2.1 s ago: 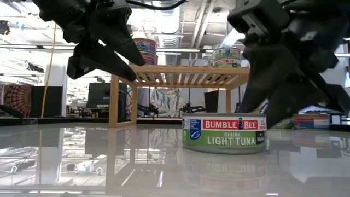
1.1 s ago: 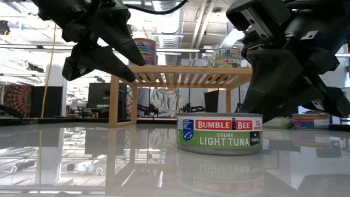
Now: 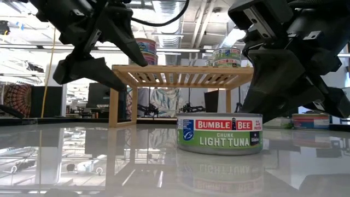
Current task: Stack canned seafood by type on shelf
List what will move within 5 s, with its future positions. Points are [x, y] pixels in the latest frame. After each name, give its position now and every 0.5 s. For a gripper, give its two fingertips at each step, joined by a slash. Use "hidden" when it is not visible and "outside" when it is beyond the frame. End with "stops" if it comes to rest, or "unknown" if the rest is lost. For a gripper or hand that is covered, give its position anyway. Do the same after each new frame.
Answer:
green Bumble Bee tuna can: [219, 134] [219, 134] [219, 134] [224, 123] [228, 114] [228, 114] [229, 115] [230, 117] [231, 118] stops
robot's left gripper: [126, 87]/[143, 65] [131, 65]/[153, 21] [142, 96]/[170, 48] [170, 132]/[206, 74] [172, 132]/[207, 74] [185, 127]/[220, 71] [188, 122]/[212, 85] [189, 121]/[208, 94] [189, 121]/[208, 94] [192, 121]/[209, 95] [193, 121]/[210, 96]
robot's right gripper: [250, 125]/[256, 131] [251, 126]/[257, 131] [248, 125]/[255, 131] [254, 127]/[257, 130] [254, 127]/[255, 128] [253, 126]/[255, 128] [253, 126]/[255, 128] [251, 124]/[253, 126] [249, 123]/[256, 129] [286, 88]/[296, 98] outside

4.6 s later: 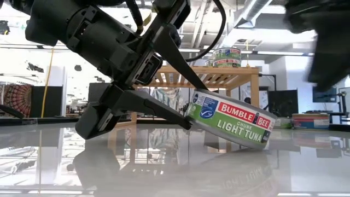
green Bumble Bee tuna can: [231, 119] [232, 119] [237, 96] [244, 58] [246, 29] [224, 36] [203, 43] [195, 48] [192, 52] [195, 55] [199, 57]
robot's left gripper: [192, 121]/[209, 96] [193, 121]/[210, 96] [200, 109]/[214, 87] [223, 71]/[230, 50] [227, 32]/[230, 15] [196, 30]/[200, 18] [188, 45]/[193, 35] [183, 54]/[187, 44] [179, 55]/[184, 46] [178, 52]/[184, 43] [186, 59]/[193, 51]
robot's right gripper: [303, 84]/[311, 93] outside outside outside outside outside [337, 123]/[340, 130] [324, 123]/[329, 130] [322, 123]/[327, 130] [322, 123]/[327, 129] [331, 122]/[334, 129]

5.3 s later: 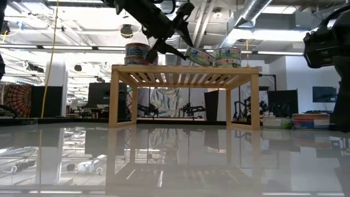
robot's left gripper: [187, 58]/[193, 49] [183, 59]/[192, 48] [188, 48]/[197, 35] [187, 15]/[196, 1] [150, 6]/outside [113, 41]/[124, 37] [102, 62]/[113, 61] [104, 67]/[116, 66] stops
robot's right gripper: [337, 124]/[341, 131] [337, 124]/[341, 131] [336, 124]/[341, 131] [336, 124]/[341, 131] [324, 124]/[330, 130] [305, 121]/[314, 128] [283, 117]/[293, 124] [280, 116]/[290, 123] [278, 115]/[288, 123] [275, 115]/[285, 122] [275, 115]/[285, 122]

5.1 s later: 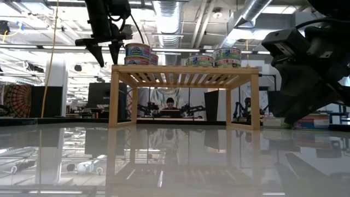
pink and blue salmon can: [137, 50] [137, 50] [137, 50] [146, 50] [163, 49] [170, 49] [170, 49] [170, 49] [170, 49] [170, 49] [167, 50]
pink and blue salmon can: [137, 62] [137, 62] [137, 62] [145, 62] [162, 62] [170, 61] [170, 61] [170, 61] [170, 61] [170, 61] [166, 62]
robot's left gripper: [104, 67]/[115, 66] [104, 67]/[115, 66] [105, 67]/[116, 66] [117, 64]/[129, 61] [144, 63]/[155, 57] [132, 44]/[142, 37] [113, 44]/[118, 36] [103, 45]/[106, 34] [103, 43]/[105, 30] [106, 38]/[108, 25] [106, 38]/[109, 24]
robot's right gripper: [275, 115]/[285, 122] [276, 115]/[285, 122] [274, 115]/[283, 122] [274, 115]/[283, 122] [273, 115]/[282, 122] [272, 114]/[282, 121] [257, 61]/[260, 64] [200, 9]/[200, 9] [168, 33]/[168, 33] [173, 41]/[174, 41] [170, 49]/[170, 49]

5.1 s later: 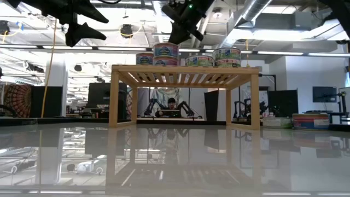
pink and blue salmon can: [166, 50] [170, 55] [173, 58] [173, 58] stops
pink and blue salmon can: [165, 62] [170, 66] [173, 69] [172, 69] stops
robot's right gripper: [171, 49]/[171, 49] [175, 54]/[175, 54] [177, 55]/[177, 55] [174, 52]/[174, 52] [173, 57]/[173, 57] [171, 57]/[171, 58] [171, 57]/[171, 57] [176, 44]/[177, 44] [193, 47]/[193, 48] [196, 40]/[196, 41] [204, 37]/[204, 37]

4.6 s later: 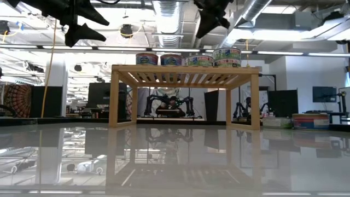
robot's right gripper: [198, 38]/[198, 38] [203, 36]/[204, 36] [209, 48]/[209, 48] [217, 60]/[217, 60] [221, 63]/[222, 64] [219, 67]/[219, 67] [223, 67]/[223, 67] [224, 65]/[224, 65] [218, 50]/[218, 50] [209, 44]/[209, 44] [204, 39]/[204, 40]

